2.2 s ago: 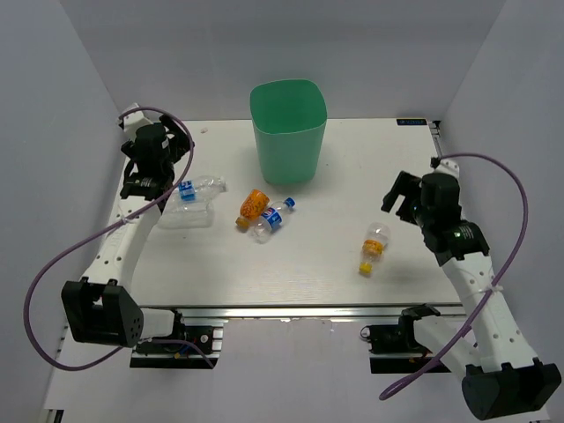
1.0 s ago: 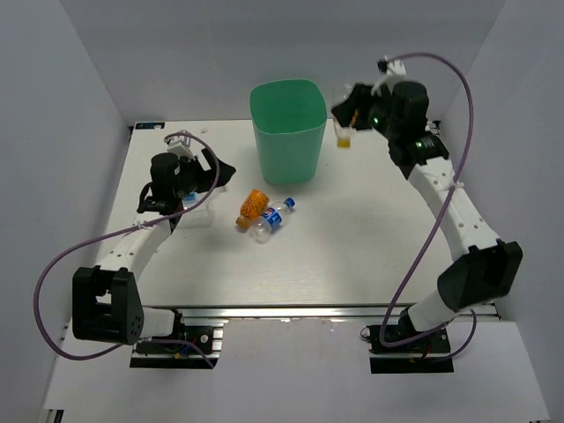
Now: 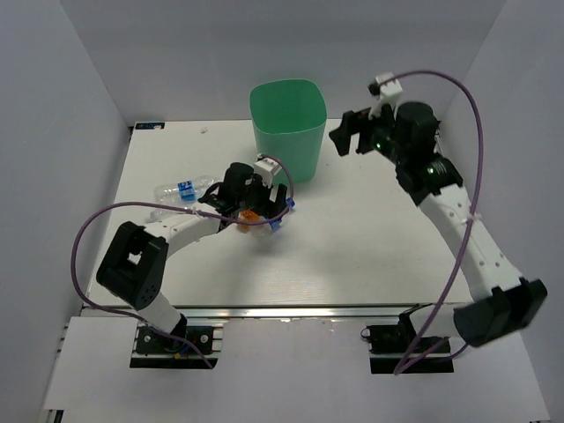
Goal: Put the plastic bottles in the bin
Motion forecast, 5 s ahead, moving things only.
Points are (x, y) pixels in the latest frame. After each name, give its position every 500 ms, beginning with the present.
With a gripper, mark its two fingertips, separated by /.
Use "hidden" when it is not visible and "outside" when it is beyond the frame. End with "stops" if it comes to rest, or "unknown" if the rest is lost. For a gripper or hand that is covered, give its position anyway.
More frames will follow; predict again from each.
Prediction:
small bottle with blue cap: (272, 219) (278, 220) (286, 161) (292, 98) hidden hidden hidden hidden hidden hidden hidden
orange bottle: (252, 208) (252, 208) (252, 208) (252, 208) (252, 208) (249, 208) (245, 205) (248, 154) hidden hidden hidden
robot's left gripper: (267, 197)/(288, 209) (278, 217)/(290, 225) (286, 170)/(301, 180) (287, 70)/(312, 78) (255, 91)/(285, 94) (176, 197)/(199, 178) (160, 224)/(177, 199) (161, 230)/(177, 205) (169, 227)/(185, 203) (168, 223)/(181, 199) (172, 215)/(183, 191)
robot's right gripper: (331, 132)/(358, 122) (369, 170)/(398, 168) (380, 173)/(410, 175) (368, 176)/(396, 175) (324, 190)/(348, 185) (257, 201)/(280, 202) (238, 198)/(255, 202) (233, 187)/(248, 178) (268, 82)/(289, 71) (282, 105)/(307, 91) (328, 158)/(354, 152)

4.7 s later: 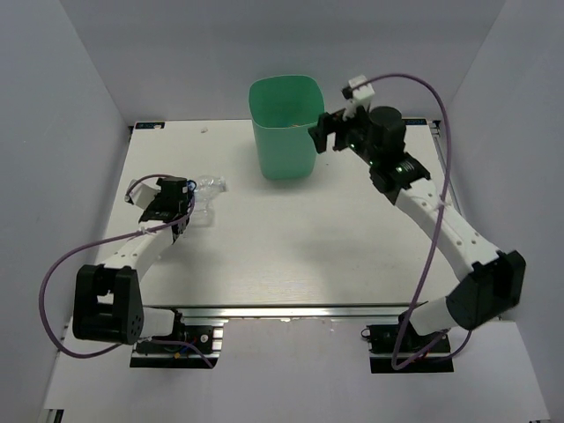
large clear unlabelled bottle: (179, 213) (181, 209) (179, 201) (173, 128) (266, 53) (295, 115) (286, 124) stops
large clear bottle with blue label: (189, 189) (189, 189) (189, 189) (189, 189) (189, 189) (189, 189) (189, 189) (189, 189) (189, 189) (191, 185) (205, 143)
robot's left gripper: (168, 219)/(180, 195) (176, 221)/(186, 196) (178, 225)/(187, 208) (174, 135)/(186, 120) (262, 59)/(279, 54) (274, 73)/(298, 70) (204, 115)/(229, 101) (174, 181)/(189, 158) (177, 199)/(188, 176) (180, 192)/(189, 174) (187, 182)/(196, 169)
robot's right gripper: (309, 129)/(337, 117) (333, 166)/(360, 161) (335, 175)/(361, 171) (339, 171)/(365, 169) (346, 171)/(373, 169) (347, 172)/(375, 170) (348, 172)/(375, 170) (350, 175)/(379, 174) (352, 179)/(380, 178) (356, 180)/(385, 180) (361, 177)/(390, 177)

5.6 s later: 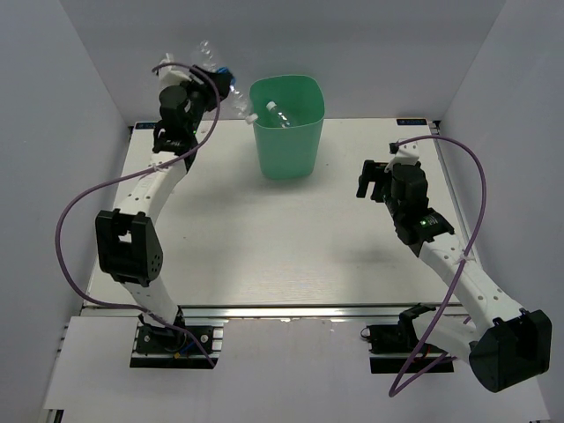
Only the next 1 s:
large clear bottle with blue label: (226, 81) (271, 77) (286, 115)
robot's left gripper: (219, 83)/(231, 74) (263, 48)/(285, 43) (261, 66)/(285, 62)

